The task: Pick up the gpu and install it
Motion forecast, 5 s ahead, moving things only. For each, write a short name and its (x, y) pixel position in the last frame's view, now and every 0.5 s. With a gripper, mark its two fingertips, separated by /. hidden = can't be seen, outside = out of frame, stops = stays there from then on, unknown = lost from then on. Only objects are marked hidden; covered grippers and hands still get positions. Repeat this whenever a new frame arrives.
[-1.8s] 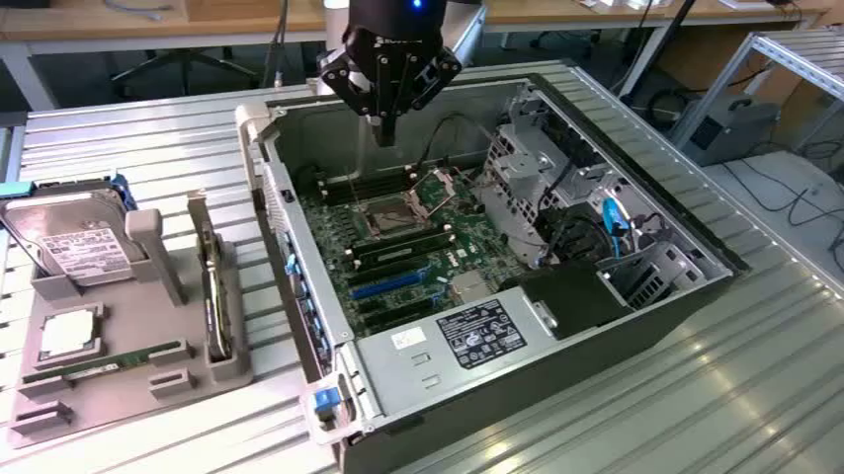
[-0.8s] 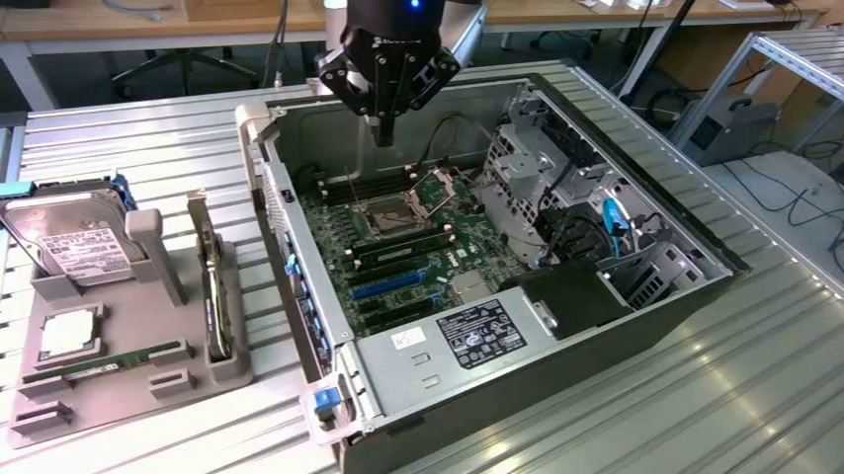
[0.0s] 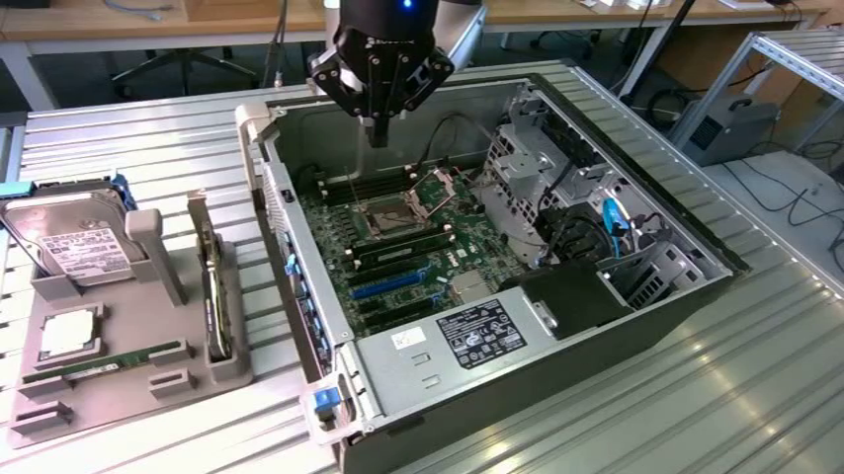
gripper: (376, 142)/(376, 142) (373, 142)/(372, 143) (369, 143)/(369, 143) (367, 143)/(366, 143) (365, 144)/(365, 144) (364, 144)/(363, 144) (363, 144)/(362, 144) stops

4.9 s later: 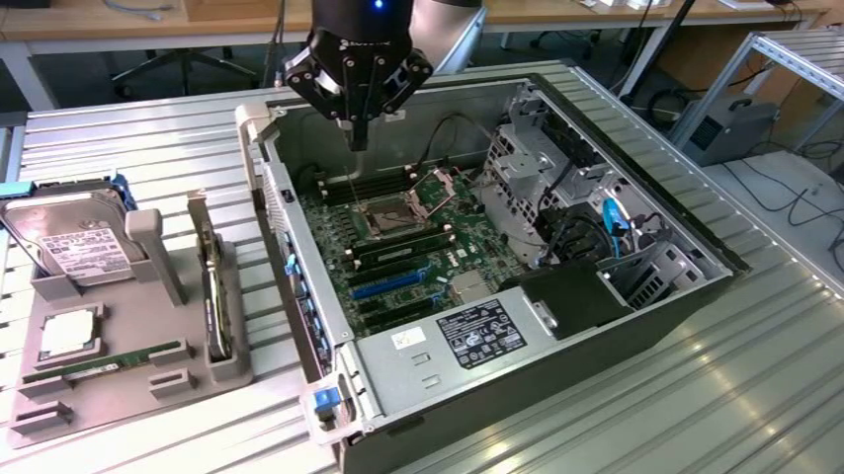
gripper: (356, 145)/(356, 145) (355, 145)/(354, 145) (353, 146)/(352, 146) (351, 146)/(351, 146) (349, 146)/(349, 146) (347, 147)/(346, 147) (344, 147)/(343, 147) (341, 148)/(341, 148) stops

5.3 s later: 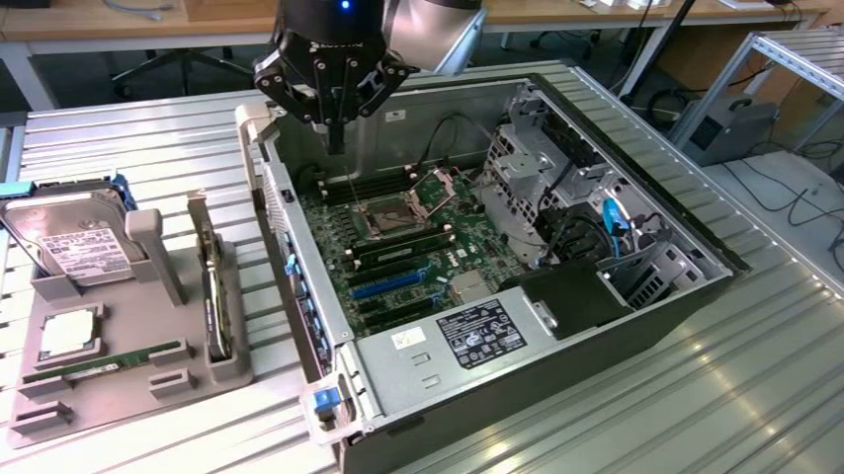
gripper: (334, 149)/(333, 149) (331, 149)/(330, 149) (328, 150)/(327, 150) (326, 150)/(325, 150) (323, 151)/(323, 151) (321, 151)/(321, 151) (319, 151)/(319, 151) (317, 152)/(316, 152) stops

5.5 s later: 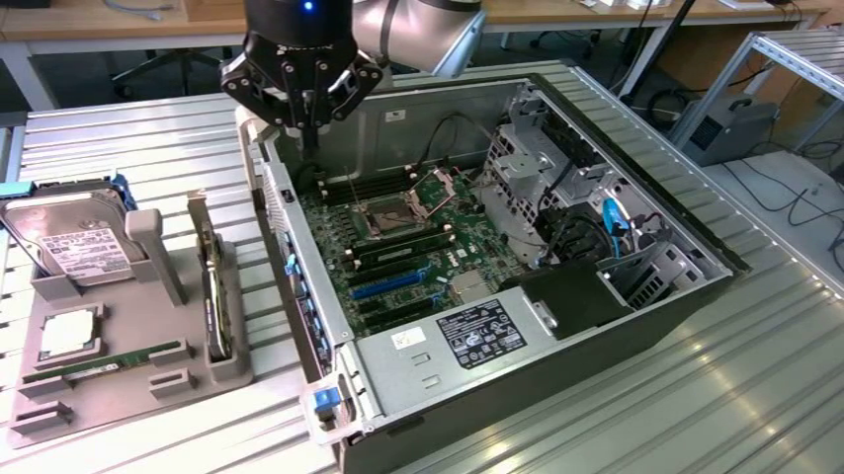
gripper: (309, 153)/(308, 153) (307, 153)/(306, 154) (304, 154)/(303, 154) (302, 154)/(301, 154) (300, 155)/(299, 155) (298, 155)/(298, 155) (296, 155)/(295, 155) (294, 156)/(293, 156) (292, 156)/(291, 156) stops

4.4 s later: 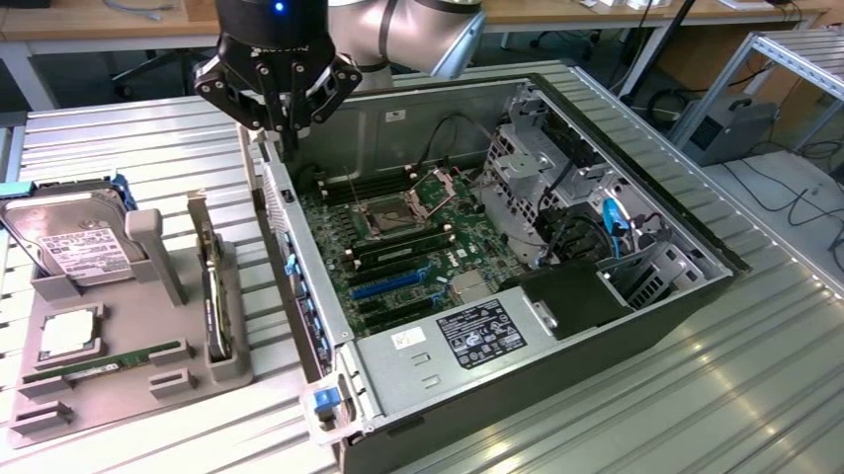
gripper: (290, 156)/(289, 156) (287, 157)/(286, 157) (284, 157)/(284, 157) (282, 158)/(281, 158) (279, 158)/(278, 158) (276, 159)/(275, 159) (272, 159)/(272, 159) (268, 160)/(267, 160) (264, 161)/(264, 161) (260, 161)/(259, 162) (255, 162)/(254, 162)

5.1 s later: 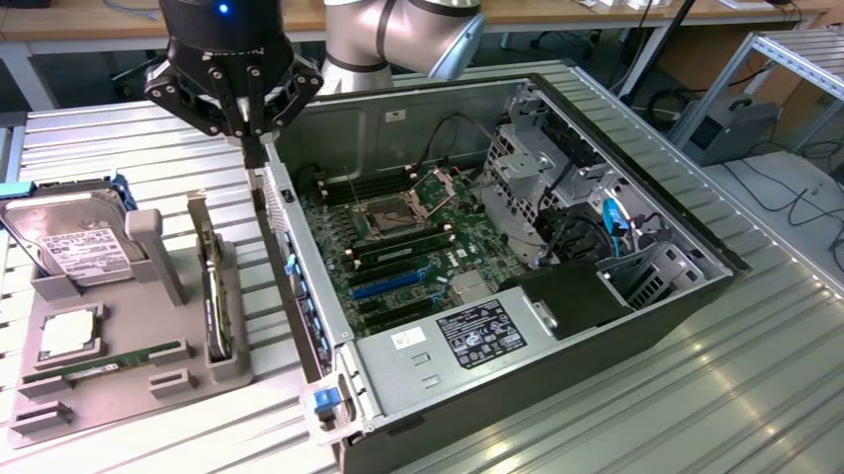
gripper: (254, 162)/(253, 163) (250, 163)/(249, 163) (246, 164)/(245, 164) (242, 165)/(241, 165) (238, 165)/(237, 165) (234, 166)/(233, 166) (230, 167)/(229, 167) (226, 168)/(225, 168) (222, 168)/(222, 168) (217, 169)/(217, 169) (213, 170)/(212, 170)

